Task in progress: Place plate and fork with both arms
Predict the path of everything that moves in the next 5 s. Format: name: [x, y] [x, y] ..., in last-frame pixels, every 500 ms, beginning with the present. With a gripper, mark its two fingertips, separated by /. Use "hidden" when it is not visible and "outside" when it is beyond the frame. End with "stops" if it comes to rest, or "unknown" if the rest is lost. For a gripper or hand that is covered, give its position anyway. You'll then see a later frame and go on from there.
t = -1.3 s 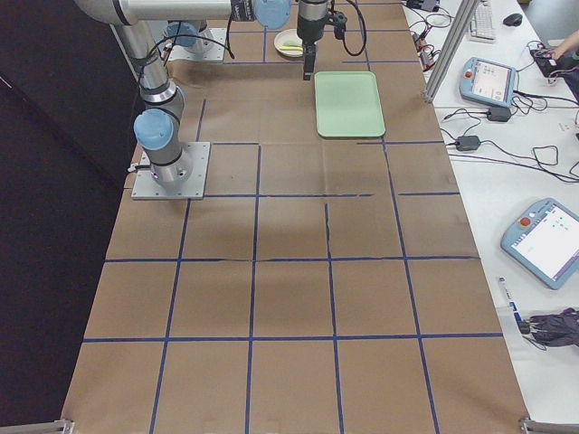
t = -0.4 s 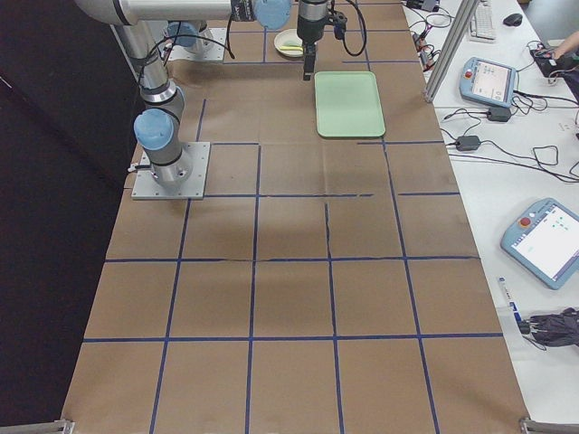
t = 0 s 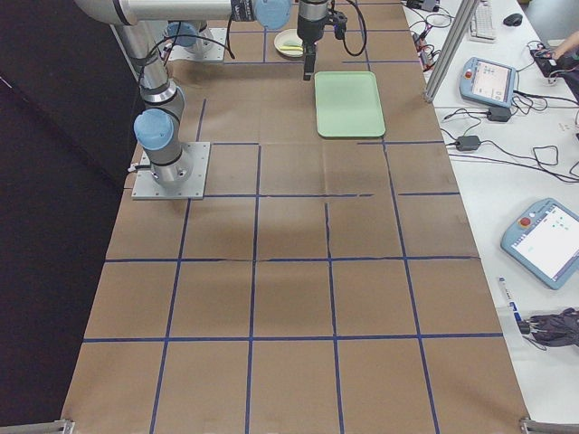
robot's left gripper: outside/[298, 3] outside/[296, 8] outside/[295, 2] outside/[293, 6] [291, 10]/[290, 19] [292, 21]/[292, 28] [293, 25]/[293, 32] [293, 29]/[293, 32] stops

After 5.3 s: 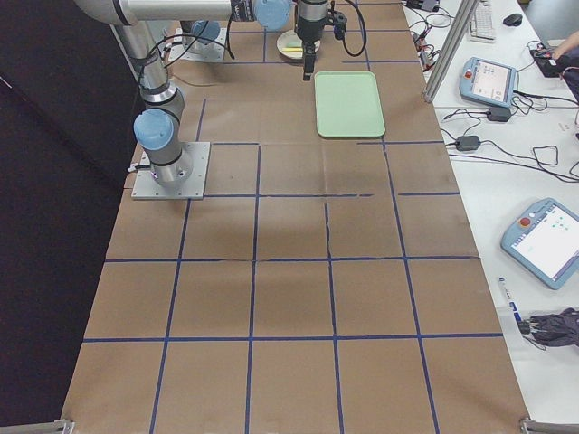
white round plate: [298, 44] [304, 45] [310, 46] [323, 57] [336, 74] [338, 90] [340, 93] [342, 95] stops
yellow plastic fork: [300, 50] [306, 50] [312, 51] [324, 62] [338, 80] [341, 96] [343, 99] stops
pale green spoon: [301, 45] [307, 46] [313, 47] [325, 57] [338, 75] [341, 92] [343, 94] stops
robot's left gripper: [295, 33]/[295, 33] [297, 31]/[297, 31] [300, 32]/[300, 32] [308, 41]/[309, 42] [323, 61]/[323, 61] [328, 75]/[329, 75] [331, 80]/[331, 81] [333, 80]/[334, 81] [331, 74]/[335, 78] [321, 35]/[325, 44] outside/[290, 1]

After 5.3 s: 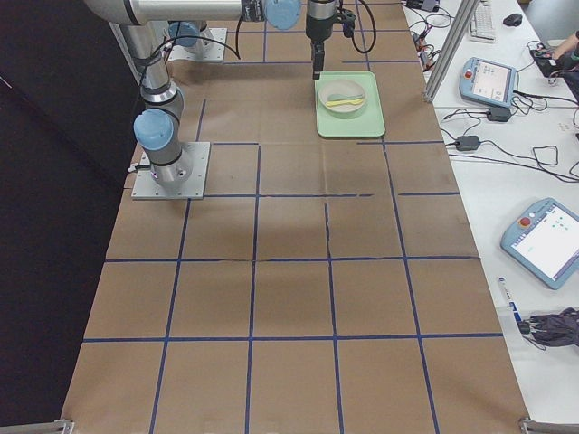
robot's right gripper: [314, 61]/[315, 79] [333, 52]/[335, 68] [338, 51]/[340, 66] [339, 71]/[341, 85] [346, 81]/[348, 95] [346, 89]/[347, 100] [344, 95]/[345, 102] [342, 98]/[343, 104] [341, 100]/[342, 106] stops

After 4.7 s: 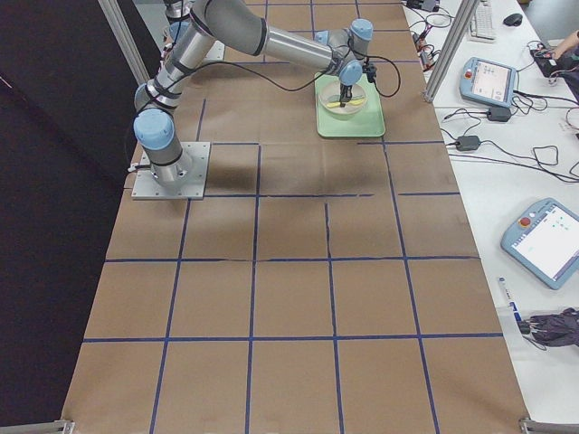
yellow plastic fork: [346, 103] [348, 99] [351, 95] [353, 92] [353, 102] [354, 112] [354, 121] [355, 127] stops
robot's right gripper: [341, 102]/[342, 107] [342, 103]/[342, 105] [346, 99]/[346, 102] [349, 92]/[349, 94] [351, 94]/[352, 96] [349, 110]/[349, 113] [351, 123]/[351, 126] [351, 124]/[351, 127] [350, 119]/[350, 130] [346, 102]/[347, 118] [326, 87]/[327, 104]

